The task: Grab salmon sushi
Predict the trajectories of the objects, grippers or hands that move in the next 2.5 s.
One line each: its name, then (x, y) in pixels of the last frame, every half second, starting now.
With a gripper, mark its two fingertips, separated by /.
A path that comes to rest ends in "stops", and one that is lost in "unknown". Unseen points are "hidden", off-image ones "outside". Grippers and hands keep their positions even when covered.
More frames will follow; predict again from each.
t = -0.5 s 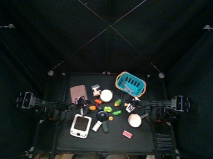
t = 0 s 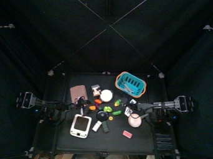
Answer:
pink salmon sushi: (127, 134) (127, 134) (127, 134) (127, 134) (126, 132) (126, 130)
robot's right gripper: (122, 111)/(125, 106) (125, 131)/(125, 125) (125, 136)/(126, 130) (125, 136)/(126, 130) (125, 136)/(126, 130) (124, 134)/(125, 129)

